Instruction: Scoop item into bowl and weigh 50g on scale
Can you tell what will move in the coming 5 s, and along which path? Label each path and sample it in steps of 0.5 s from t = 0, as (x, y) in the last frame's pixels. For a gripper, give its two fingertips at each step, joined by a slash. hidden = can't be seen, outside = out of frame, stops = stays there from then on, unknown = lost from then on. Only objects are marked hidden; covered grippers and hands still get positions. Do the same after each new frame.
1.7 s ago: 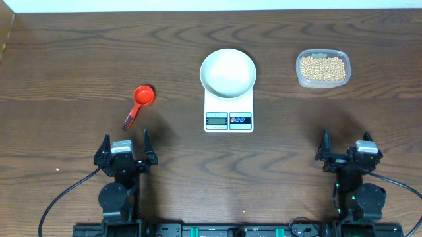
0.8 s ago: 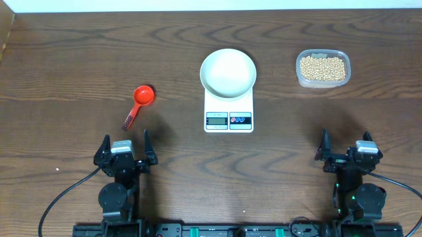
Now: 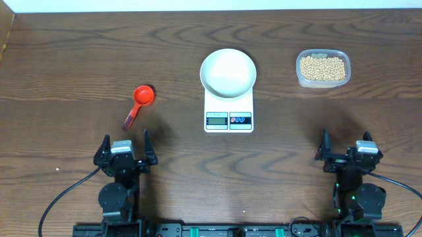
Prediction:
robot's left gripper: (109, 136)/(145, 132) (109, 136)/(145, 132) (109, 134)/(145, 131) (112, 122)/(150, 123) (111, 78)/(149, 80) (119, 64)/(153, 66) (115, 77)/(144, 79) (121, 87)/(138, 89) (127, 87)/(138, 88) (130, 88)/(138, 89) (132, 89)/(138, 90)

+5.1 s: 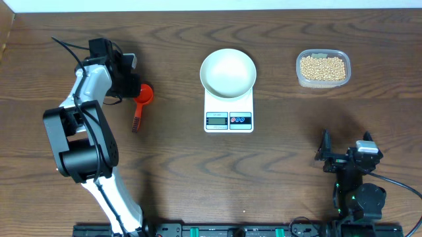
red measuring scoop: (141, 103) (143, 100) (149, 90) (163, 85) (199, 95) (204, 87) (209, 80) (214, 77) (218, 82) (223, 86) (223, 86)
robot's left gripper: (132, 89)/(138, 90) (137, 92)/(138, 92) (131, 79)/(132, 78) (152, 81)/(153, 80) (192, 92)/(193, 91) (198, 80)/(199, 79) (199, 80)/(199, 79) (195, 80)/(195, 79) (204, 88)/(204, 87) (209, 91)/(209, 90) (208, 92)/(209, 91)
robot's right gripper: (326, 130)/(364, 133) (326, 130)/(364, 133) (326, 130)/(364, 133) (326, 130)/(364, 133) (316, 129)/(353, 126) (297, 133)/(324, 112) (281, 109)/(289, 85) (253, 94)/(260, 89) (231, 94)/(239, 93) (233, 93)/(237, 93) (231, 95)/(233, 95)

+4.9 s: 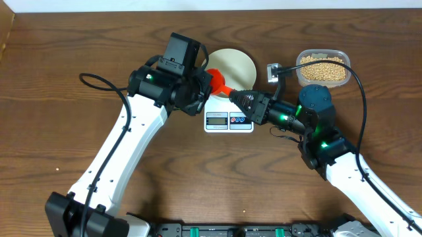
red measuring scoop: (223, 86) (223, 87) (224, 87) (240, 82) (255, 85) (278, 86) (305, 83) (332, 79) (340, 72) (343, 72) (347, 72)
robot's left gripper: (209, 91)/(209, 90) (208, 92)/(209, 91) (206, 97)/(211, 88) (194, 107)/(213, 79) (178, 92)/(204, 74) (178, 85)/(206, 74) (181, 88)/(210, 86) (181, 88)/(210, 89) (194, 99)/(211, 102) (219, 122)/(230, 124) (227, 118)/(228, 118)
robot's right gripper: (231, 95)/(233, 95) (232, 95)/(232, 95) (232, 95)/(232, 95) (244, 93)/(244, 93) (265, 91)/(265, 91) (283, 84)/(283, 84) (310, 89)/(310, 89) (334, 82)/(334, 82) (342, 76)/(342, 76) (351, 76)/(351, 76) (351, 76)/(351, 76)

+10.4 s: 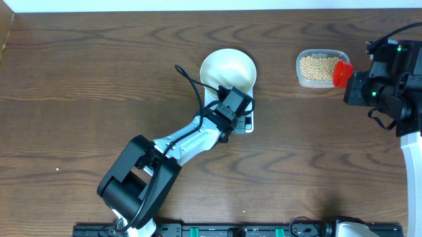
red measuring scoop: (348, 77) (348, 77) (347, 78) (347, 78) (347, 78) (348, 78) (348, 77) (352, 61) (355, 48) (356, 42) (357, 40)
robot's left gripper: (232, 119)/(233, 119) (234, 117)/(235, 117) (232, 120)/(233, 120) (233, 120)/(234, 120) (234, 117)/(235, 117) (233, 119)/(234, 119) (224, 118)/(225, 118) (198, 94)/(200, 94) (186, 95)/(187, 95) (195, 106)/(196, 107) (191, 108)/(204, 118)
robot's right gripper: (350, 82)/(350, 82) (350, 82)/(350, 82) (349, 82)/(349, 82) (349, 82)/(349, 82) (349, 82)/(349, 82) (349, 82)/(349, 82) (350, 82)/(350, 82) (354, 63)/(354, 63) (359, 46)/(359, 46) stops

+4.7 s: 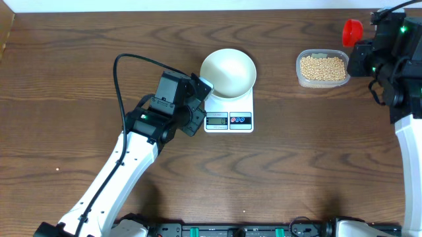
red measuring scoop: (357, 40) (357, 40) (357, 40) (356, 40) (353, 43) (348, 51) (343, 58) (341, 57) (342, 58) (335, 62) (328, 65)
robot's left gripper: (196, 108)/(197, 108) (187, 108)/(207, 123) (183, 110)/(208, 129) stops
robot's right gripper: (357, 45)/(357, 45) (356, 45)/(356, 45) (356, 46)/(356, 46) (356, 46)/(356, 46) (355, 46)/(355, 46) (352, 54)/(352, 54) (343, 61)/(343, 61) (346, 57)/(346, 57) (346, 59)/(346, 59) (341, 63)/(341, 63) (324, 69)/(324, 69)

